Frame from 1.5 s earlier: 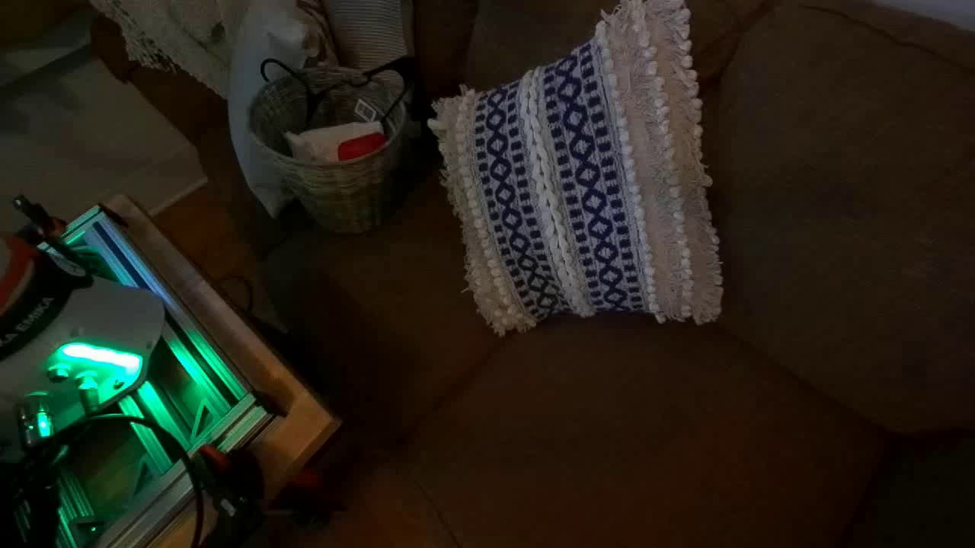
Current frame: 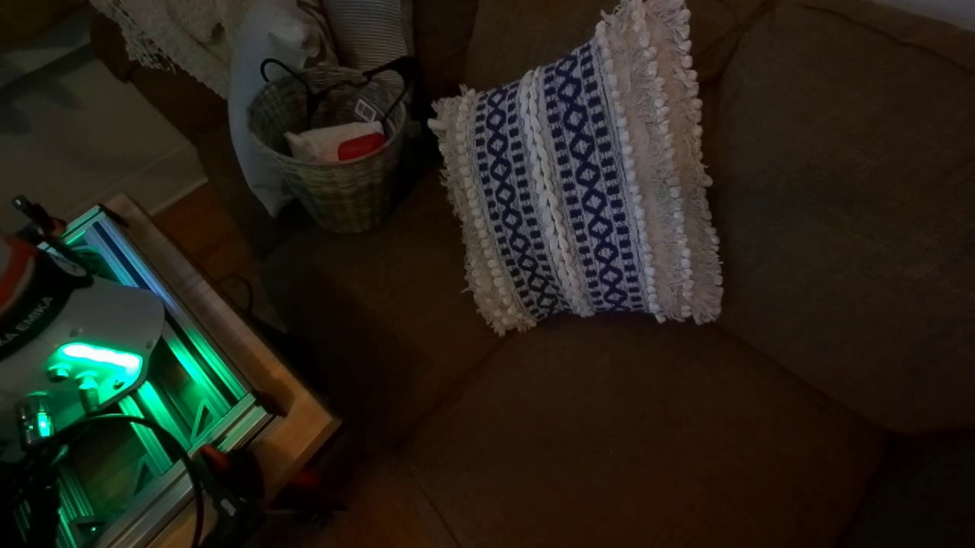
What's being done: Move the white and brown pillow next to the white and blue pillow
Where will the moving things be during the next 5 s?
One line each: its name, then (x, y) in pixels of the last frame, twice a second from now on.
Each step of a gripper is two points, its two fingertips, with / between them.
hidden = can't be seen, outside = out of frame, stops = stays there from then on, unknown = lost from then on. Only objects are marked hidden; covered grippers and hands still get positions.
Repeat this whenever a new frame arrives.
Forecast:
white and brown wavy-patterned pillow: (283, 100) (283, 100) (283, 100) (283, 100) (283, 100) (283, 100) (280, 104) (272, 93) (263, 63) (254, 31) (247, 0)
black robot gripper: outside outside outside outside (266, 14)/(322, 3) (275, 35)/(326, 23) (270, 49)/(311, 44) (281, 16)/(296, 14) outside outside outside

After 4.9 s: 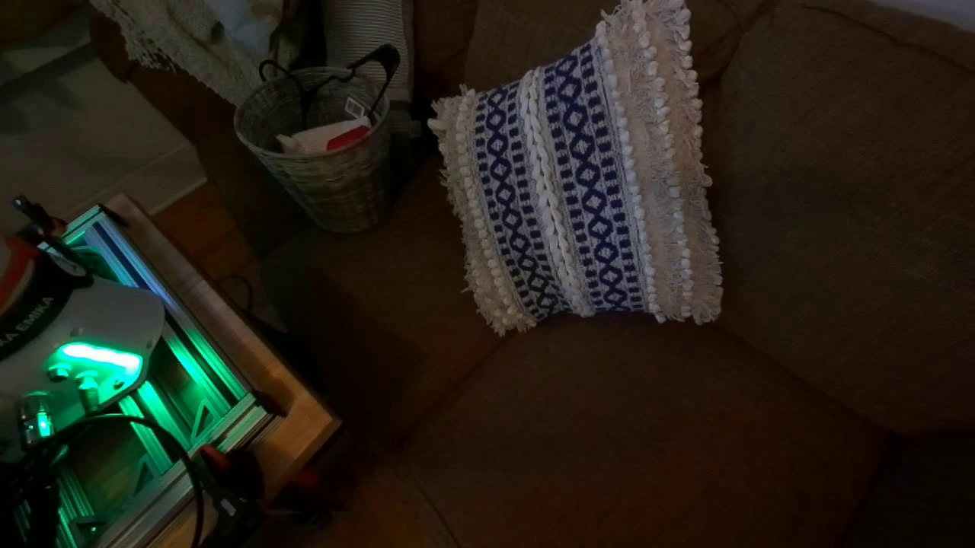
white and brown wavy-patterned pillow: (247, 3) hidden hidden hidden (267, 0) (323, 18) (443, 113) (333, 225) (305, 306) (335, 304) (369, 267)
black robot gripper: outside outside outside outside outside outside outside (128, 157)/(143, 143) (152, 162)/(167, 149) (227, 181)/(239, 168) (326, 163)/(336, 151)

